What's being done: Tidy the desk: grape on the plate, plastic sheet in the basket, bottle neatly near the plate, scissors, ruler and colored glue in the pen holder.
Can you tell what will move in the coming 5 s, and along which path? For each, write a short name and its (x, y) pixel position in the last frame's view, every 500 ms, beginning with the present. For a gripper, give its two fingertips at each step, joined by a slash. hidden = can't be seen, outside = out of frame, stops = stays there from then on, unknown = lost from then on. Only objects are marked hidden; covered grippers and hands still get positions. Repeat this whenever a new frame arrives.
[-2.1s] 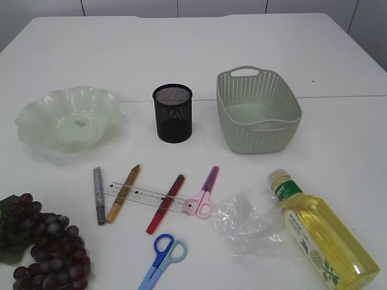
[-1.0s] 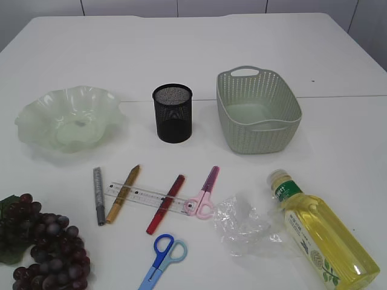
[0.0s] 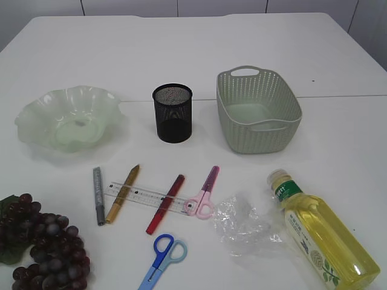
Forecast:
bunch of dark purple grapes: (44, 245) (44, 245) (44, 245) (44, 245) (44, 247) (44, 249) (44, 248) (41, 234) (34, 210) (36, 141) (36, 102)
robot's left gripper: outside outside/(1, 197) outside/(27, 206) (2, 206)/(34, 215) (16, 221)/(45, 228) (28, 225)/(35, 227) (19, 219)/(26, 220) (13, 193)/(21, 193) (4, 169)/(12, 169) outside/(0, 86) outside

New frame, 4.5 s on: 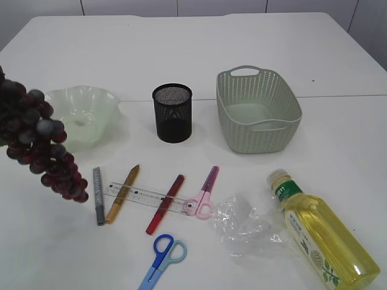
bunch of dark purple grapes: (36, 138) (36, 101) (35, 63) (56, 75) (60, 92) (64, 104) (69, 115) (72, 121) stops
pale green wavy plate: (69, 118) (69, 118) (69, 118) (68, 119) (67, 120) (64, 122) (59, 124) stops
robot's left gripper: outside outside/(1, 23) (17, 10)/(24, 8) (46, 31)/(52, 29) (57, 56)/(63, 55) (60, 73)/(74, 70) (55, 72)/(73, 68) (39, 82)/(58, 79) (28, 62)/(48, 59) (2, 54)/(25, 51) outside/(13, 38)
robot's right gripper: outside outside outside outside outside outside outside outside outside (367, 208)/outside (324, 187)/(357, 195)

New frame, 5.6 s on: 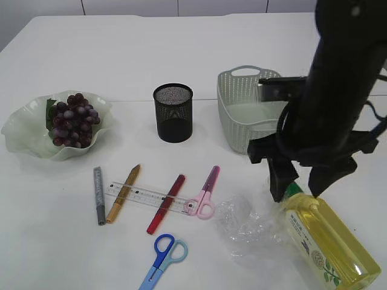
clear crumpled plastic sheet: (249, 225) (249, 225) (249, 225) (249, 225) (249, 225) (249, 225) (249, 227) (245, 223) (238, 210) (245, 166) (260, 108)
robot's right gripper: (277, 198)/(310, 194) (252, 204)/(284, 202) (256, 210)/(288, 208) (251, 209)/(285, 215) (250, 221)/(283, 230) (250, 225)/(283, 234) (254, 223)/(271, 227) (262, 224)/(262, 224) (248, 194)/(248, 194) (236, 155)/(236, 155) (248, 75)/(248, 75)

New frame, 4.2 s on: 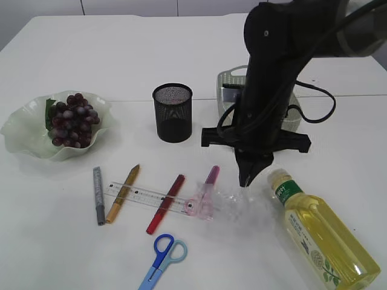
clear crumpled plastic sheet: (236, 206) (250, 148) (264, 90) (268, 70) (266, 75) (262, 100) (259, 117) stops
robot's left gripper: outside outside outside outside outside outside outside outside outside outside/(6, 32) outside/(6, 32)
robot's right gripper: (242, 181)/(242, 181) (239, 137)/(239, 137) (263, 50)/(263, 50) (274, 44)/(274, 44) (271, 54)/(271, 54) (252, 65)/(273, 66) (255, 70)/(280, 69) (247, 60)/(272, 60) (299, 75)/(331, 73) (312, 137)/(346, 135) (283, 156)/(312, 154)

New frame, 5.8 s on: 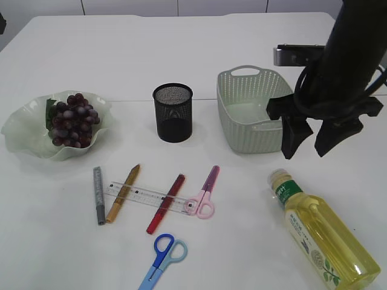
bottle of yellow tea: (323, 233) (323, 233) (323, 233) (323, 233) (323, 233) (323, 233) (323, 233) (323, 233) (323, 234) (322, 234) (319, 218)
robot's right gripper: (286, 154)/(316, 152) (319, 199)/(359, 191) (338, 243)/(377, 228) (328, 262)/(365, 246) (321, 253)/(359, 238) (327, 249)/(367, 232) (322, 256)/(360, 239) (317, 263)/(353, 245) (316, 270)/(349, 254) (318, 268)/(343, 256) (309, 252)/(335, 242)

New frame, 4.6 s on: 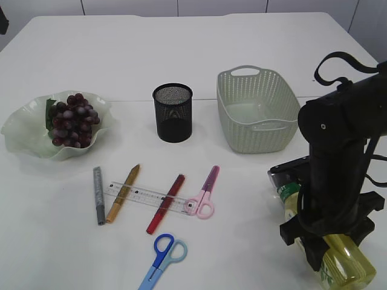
bottle of yellow tea: (322, 234) (319, 216) (313, 197) (302, 179) (263, 145) (247, 133) (241, 130) (228, 134) (203, 144) (195, 142) (195, 137)
robot's left gripper: outside/(7, 32) outside/(7, 32) outside/(7, 32) outside/(9, 31) (15, 30)/(41, 22) (67, 39)/(83, 31) (96, 68)/(102, 54) (113, 112)/(117, 103) (141, 113)/(145, 103) (161, 115)/(167, 99) (142, 116)/(148, 104)
robot's right gripper: (318, 268)/(343, 256) (309, 248)/(335, 238) (297, 240)/(322, 228) (283, 217)/(309, 210) (231, 189)/(253, 181) (221, 183)/(241, 174) (213, 182)/(233, 175) (206, 196)/(225, 187) (177, 195)/(193, 185) (172, 196)/(188, 185) (171, 185)/(187, 176)

